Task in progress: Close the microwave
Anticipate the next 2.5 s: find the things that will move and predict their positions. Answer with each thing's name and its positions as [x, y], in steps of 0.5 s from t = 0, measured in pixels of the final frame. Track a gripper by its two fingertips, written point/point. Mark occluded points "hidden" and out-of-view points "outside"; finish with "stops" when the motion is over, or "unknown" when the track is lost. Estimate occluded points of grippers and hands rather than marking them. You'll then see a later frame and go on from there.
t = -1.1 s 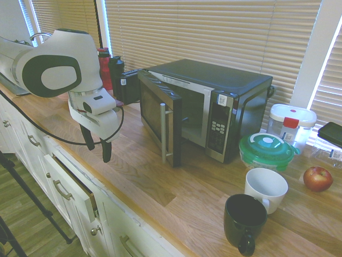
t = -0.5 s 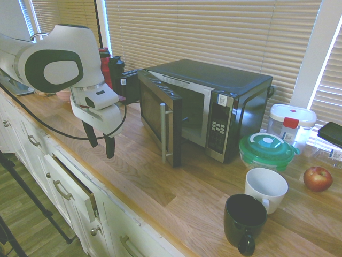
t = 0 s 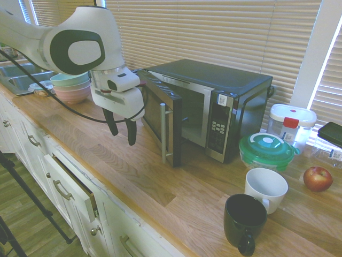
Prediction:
black microwave door: [159, 116] [164, 115] [170, 112] [174, 110] stops
robot gripper: [115, 135]/[131, 145] [139, 120]/[159, 127] [162, 108]/[183, 114] [170, 106]/[192, 111] [154, 113]/[176, 119] [141, 120]/[162, 125]

